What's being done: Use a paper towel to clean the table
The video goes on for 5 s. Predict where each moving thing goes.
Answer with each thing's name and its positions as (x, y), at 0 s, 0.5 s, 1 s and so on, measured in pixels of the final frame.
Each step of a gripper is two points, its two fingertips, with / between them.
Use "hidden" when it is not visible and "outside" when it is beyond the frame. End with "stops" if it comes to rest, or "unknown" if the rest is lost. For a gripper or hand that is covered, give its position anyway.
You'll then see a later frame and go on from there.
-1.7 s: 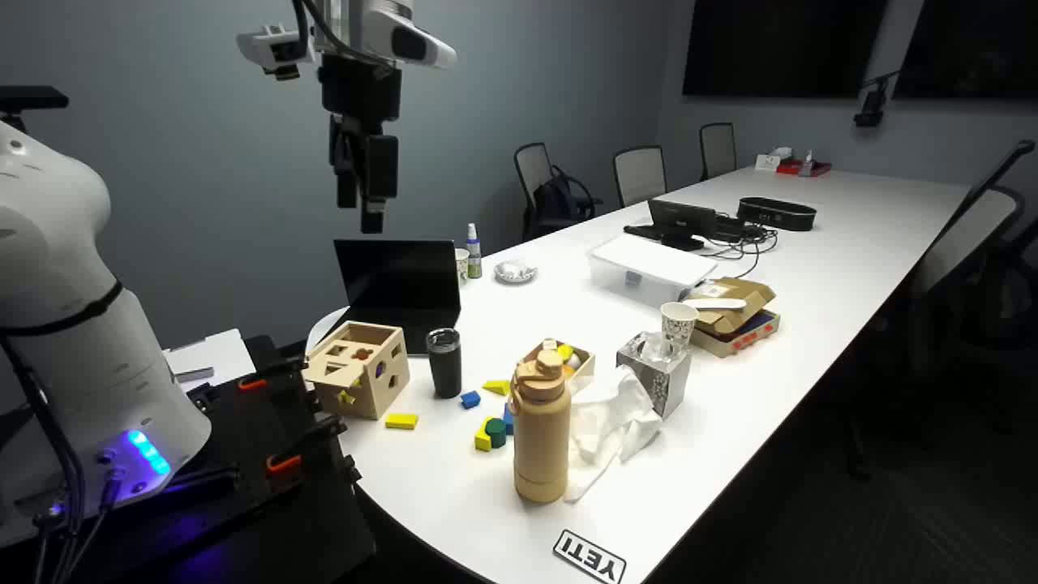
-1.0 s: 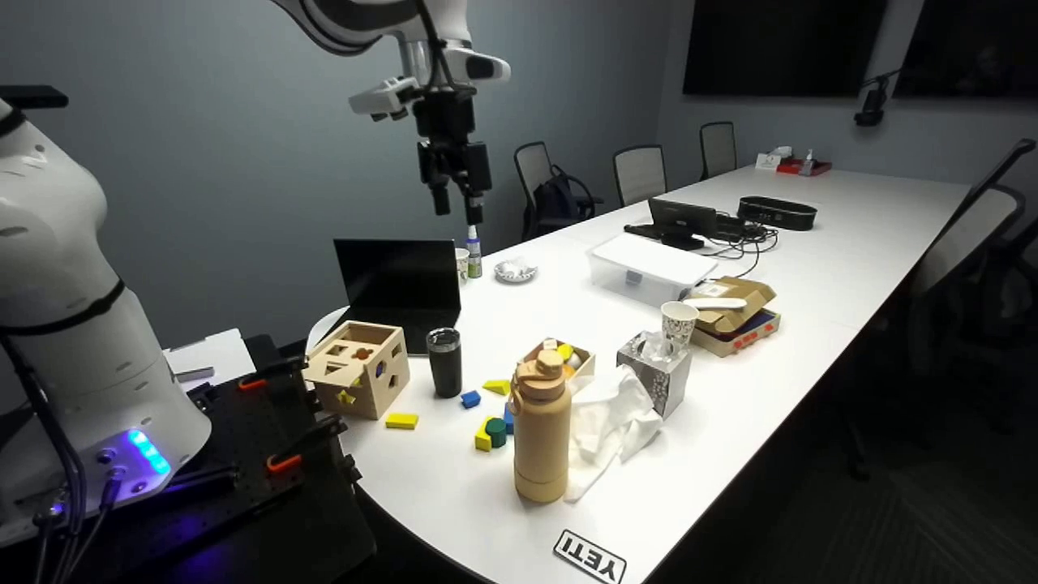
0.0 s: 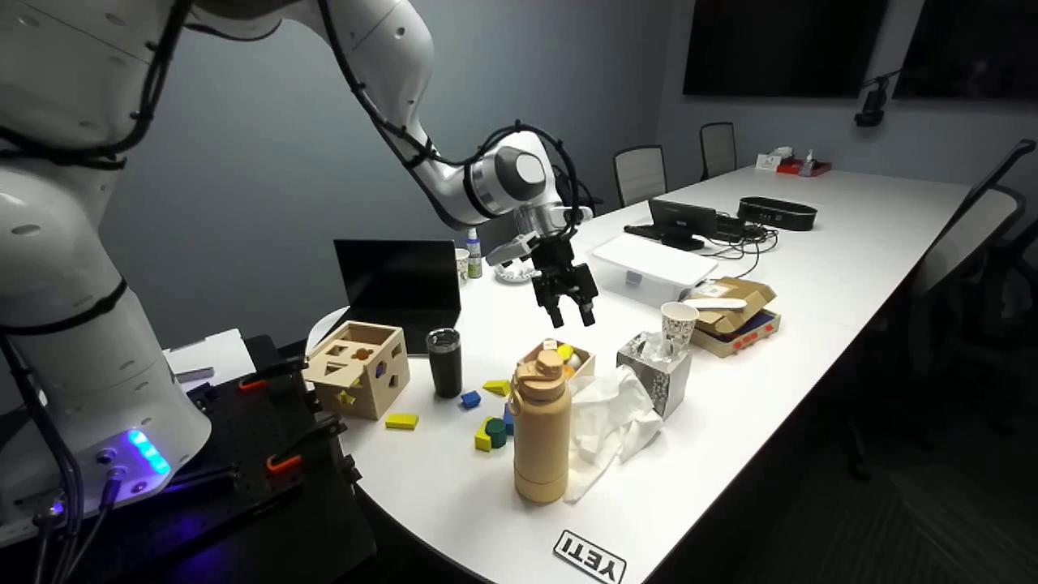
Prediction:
white paper towel: (590, 407) (590, 407) (590, 407) (590, 407) (590, 407) (590, 407) (590, 407) (590, 407) (589, 406) (584, 382) (558, 352)
gripper: (590, 323)/(560, 325) (588, 358)/(560, 355) (583, 376)/(556, 372) (580, 380)/(553, 381) (576, 379)/(549, 382) (572, 389)/(544, 391) (570, 395)/(543, 396) (564, 405)/(550, 405) (554, 412)/(553, 412) (561, 385)/(561, 385) (557, 285)/(557, 285)

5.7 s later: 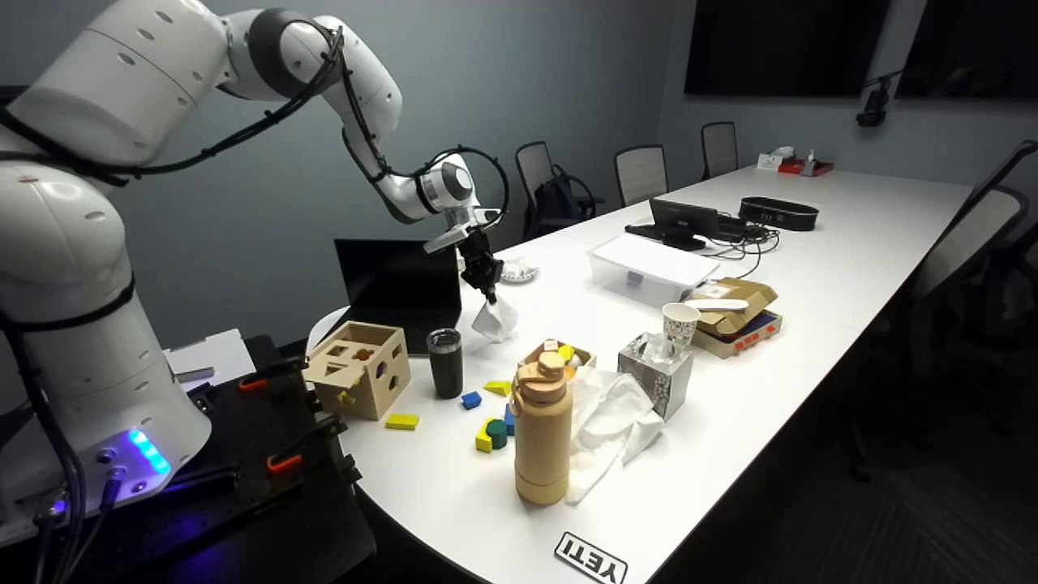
white paper towel: (495, 320) (481, 341) (481, 338) (492, 332) (504, 337) (503, 338) (489, 328) (492, 328) (505, 337) (508, 342) (493, 336)
gripper: (493, 301)/(493, 301) (489, 335)/(489, 335) (487, 330)/(487, 330) (499, 326)/(499, 326) (526, 332)/(525, 331) (500, 348)/(500, 348) (473, 338)/(473, 338) (481, 328)/(481, 328) (515, 330)/(514, 330) (527, 348)/(527, 348) (499, 339)/(498, 339)

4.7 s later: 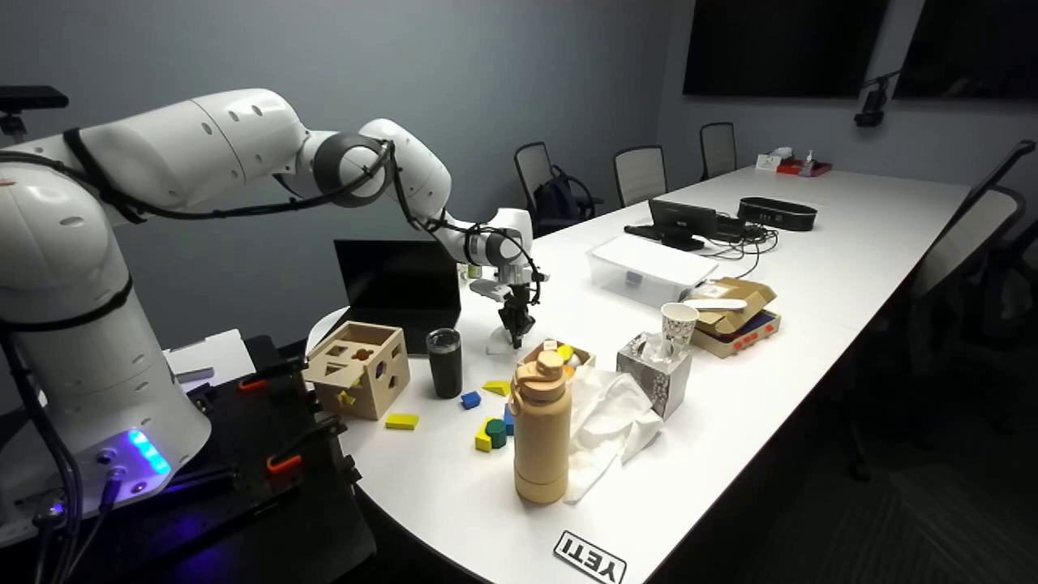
white paper towel: (504, 342) (485, 331) (482, 326) (497, 334) (513, 342) (500, 335) (488, 329) (523, 311) (600, 295) (634, 310) (613, 341)
gripper: (518, 346)/(518, 346) (486, 333)/(486, 333) (486, 325)/(486, 325) (513, 325)/(513, 325) (528, 344)/(528, 344) (503, 338)/(503, 338) (488, 327)/(487, 327) (530, 309)/(529, 309) (606, 272)/(606, 272) (643, 282)/(643, 282) (607, 315)/(606, 316)

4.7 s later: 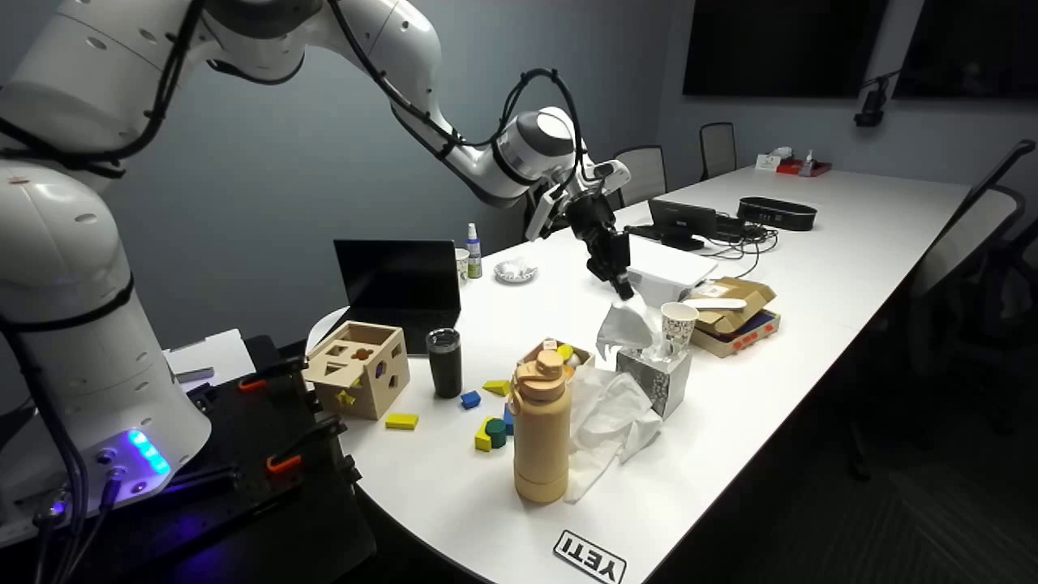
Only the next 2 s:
white paper towel: (628, 324) (605, 349) (607, 367) (610, 385) (613, 401)
gripper: (629, 296)/(628, 296) (603, 321)/(603, 321) (605, 338)/(603, 339) (596, 322)/(582, 331) (586, 275)/(563, 286)

